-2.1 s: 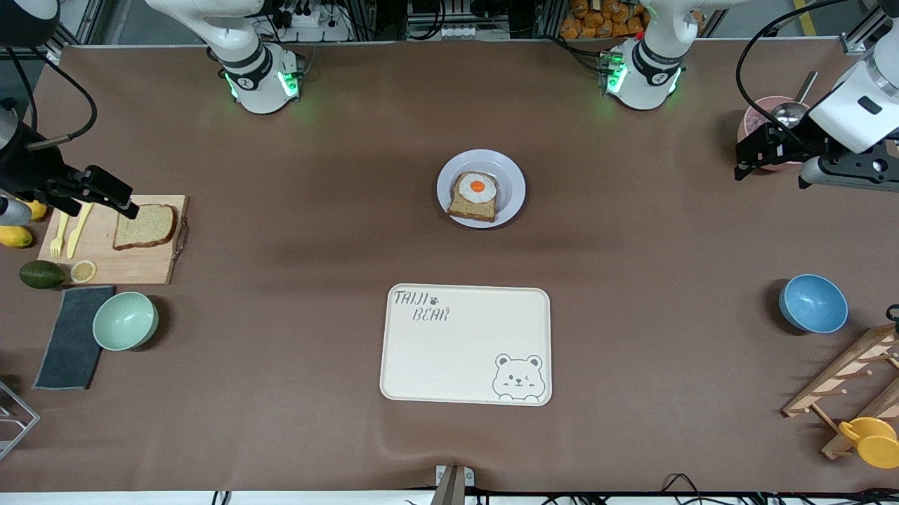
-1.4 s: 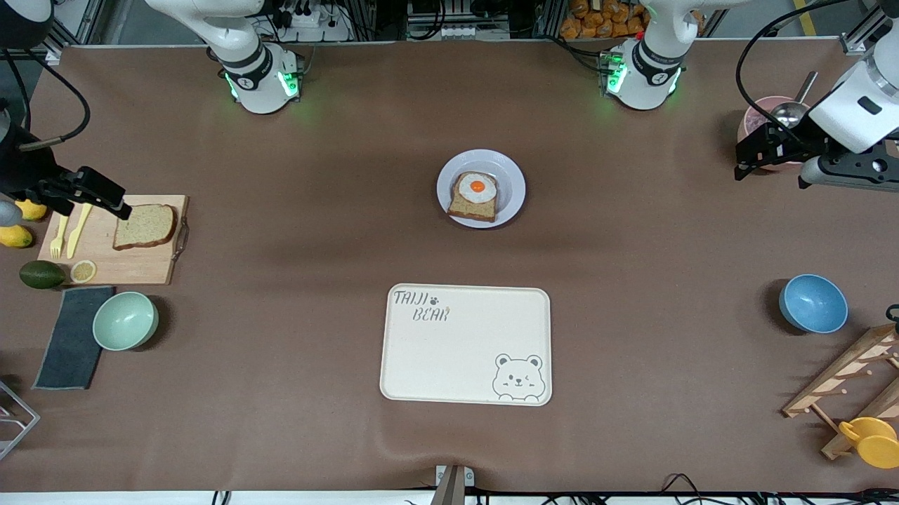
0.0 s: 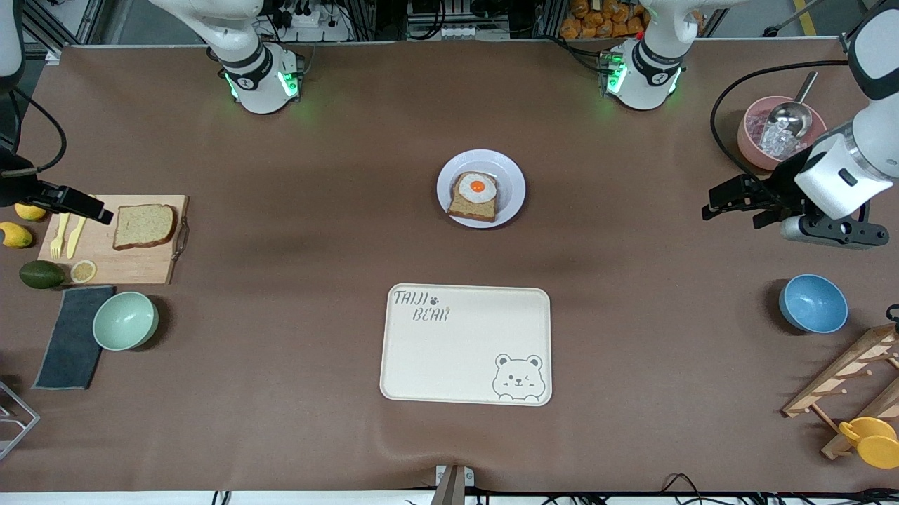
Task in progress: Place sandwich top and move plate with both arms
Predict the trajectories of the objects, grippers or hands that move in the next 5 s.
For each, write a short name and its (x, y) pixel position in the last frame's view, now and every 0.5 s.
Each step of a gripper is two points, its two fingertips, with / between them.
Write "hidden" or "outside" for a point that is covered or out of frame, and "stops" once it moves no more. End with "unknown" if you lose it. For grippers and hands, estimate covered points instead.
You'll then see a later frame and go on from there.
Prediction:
robot's left gripper: (705, 216)/(751, 223) (681, 228)/(724, 233) (622, 253)/(661, 254) (596, 253)/(633, 255) (582, 239)/(619, 241) (569, 230)/(606, 232) (560, 230)/(596, 232) stops
robot's right gripper: (63, 209)/(109, 219) (51, 218)/(92, 229) (57, 226)/(91, 230) (64, 232)/(94, 229) (77, 238)/(102, 232) (90, 241)/(111, 235) (98, 239)/(115, 234) (103, 238)/(119, 233) (111, 236)/(123, 232) (119, 235)/(122, 234) (119, 235)/(121, 234)

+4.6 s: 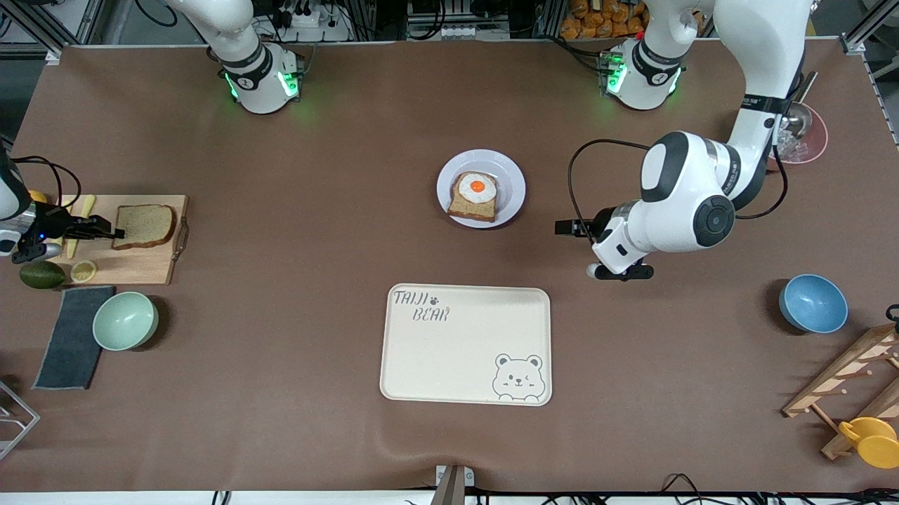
plain bread slice: (145, 226) (143, 228) (150, 229) (171, 231) (207, 229) (274, 219) (344, 214) (409, 210) (449, 201) (466, 194) (472, 190)
robot's left gripper: (557, 230)/(592, 230) (556, 231)/(592, 232) (556, 233)/(592, 234) (557, 235)/(592, 235) (557, 236)/(592, 236) (554, 237)/(589, 237) (547, 231)/(579, 228) (543, 228)/(573, 223) (540, 224)/(571, 219) (541, 223)/(571, 218) (541, 216)/(571, 213)
robot's right gripper: (119, 235)/(122, 234) (119, 234)/(120, 234) (115, 234)/(117, 233) (129, 236)/(130, 236) (177, 243)/(178, 243) (243, 228)/(245, 228) (314, 221)/(316, 220) (390, 216)/(392, 216) (424, 207)/(426, 207) (441, 195)/(444, 195) (448, 191)/(450, 190)

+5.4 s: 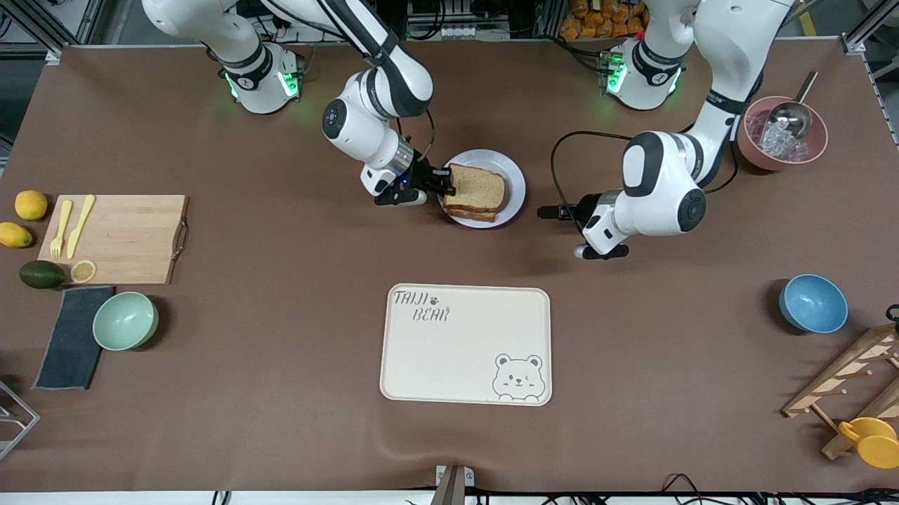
robot's left gripper: (538, 213)/(568, 212) (534, 207)/(561, 212) (528, 201)/(550, 210) (530, 199)/(546, 210) (513, 189)/(528, 201) (508, 190)/(522, 203) (507, 190)/(520, 204) (507, 193)/(521, 207) (507, 193)/(522, 208) (507, 195)/(518, 205) (512, 194)/(513, 196)
robot's right gripper: (445, 193)/(453, 192) (438, 201)/(453, 200) (419, 224)/(444, 223) (382, 250)/(408, 250) (310, 269)/(334, 269) (230, 272)/(257, 272) (146, 264)/(187, 259) (102, 215)/(150, 210) (73, 185)/(126, 186) (71, 193)/(125, 194) (67, 197)/(123, 198)

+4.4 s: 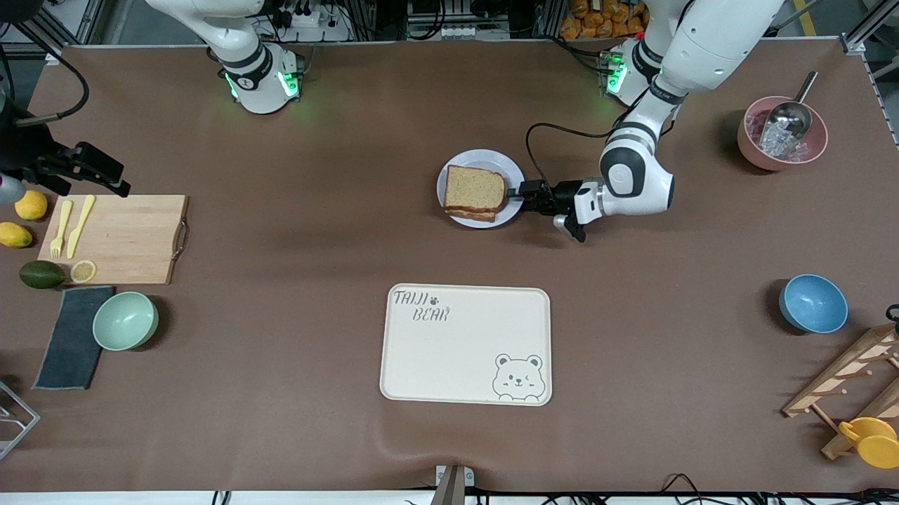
plain bread slice: (475, 189) (473, 189) (471, 188) (467, 195) (460, 210) (453, 219) (445, 234) (440, 263) (442, 298) (450, 316) (451, 321)
round white plate: (480, 188) (479, 187) (478, 186) (476, 192) (472, 204) (465, 214) (454, 229) (448, 256) (449, 288) (458, 305) (459, 310)
bread slice with fried egg: (473, 196) (472, 195) (471, 194) (468, 200) (463, 214) (456, 225) (448, 240) (442, 269) (445, 304) (454, 322) (455, 326)
robot's left gripper: (508, 194)/(520, 205) (512, 195)/(513, 197) (510, 193)/(511, 194) (506, 199)/(507, 200) (502, 216)/(502, 217) (497, 224)/(497, 224) (492, 232)/(492, 232) (486, 263)/(486, 264) (490, 292)/(490, 293) (497, 308)/(498, 309) (497, 311)/(498, 312)
robot's right gripper: (71, 191)/(126, 192) (66, 196)/(122, 198) (68, 200)/(124, 201) (69, 198)/(125, 199) (70, 199)/(126, 200) (74, 202)/(130, 203) (75, 203)/(130, 204) stops

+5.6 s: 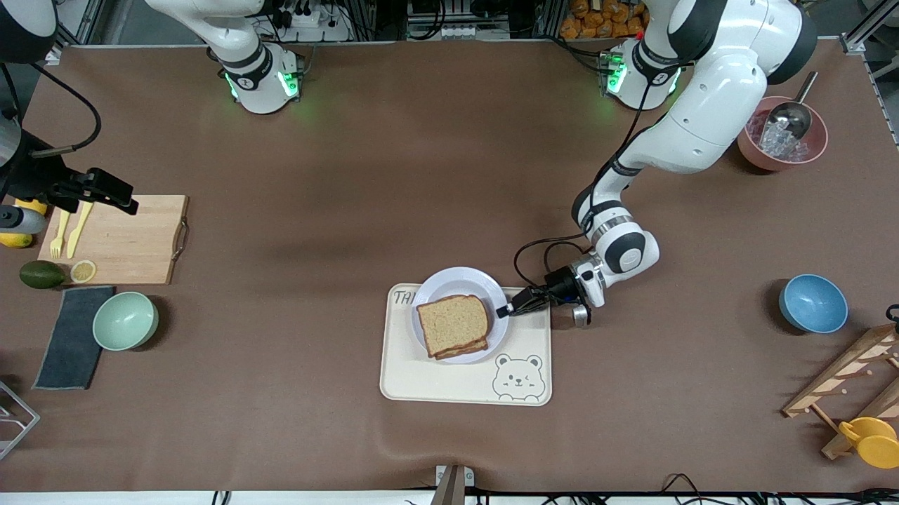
robot's left gripper: (498, 315)/(498, 316) (508, 324)/(511, 328) (522, 327)/(527, 335) (525, 330)/(534, 337) (532, 332)/(547, 335) (544, 332)/(563, 332) (556, 328)/(579, 330) (589, 328)/(614, 332) (619, 331)/(646, 335) (650, 323)/(679, 329) (678, 301)/(712, 307)

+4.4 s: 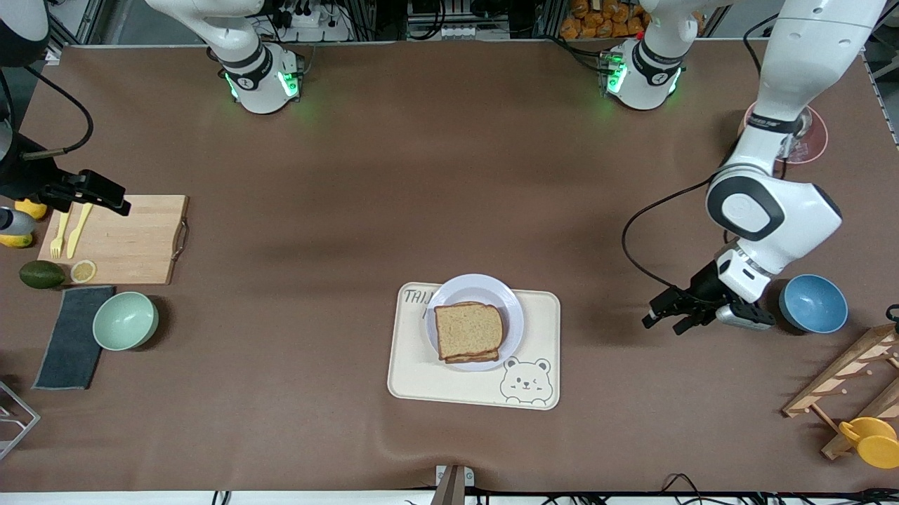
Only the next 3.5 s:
robot's left gripper: (646, 326)/(674, 332) (672, 306)/(704, 312) (712, 282)/(754, 286) (709, 254)/(760, 256) (709, 220)/(764, 220) (708, 210)/(764, 212) stops

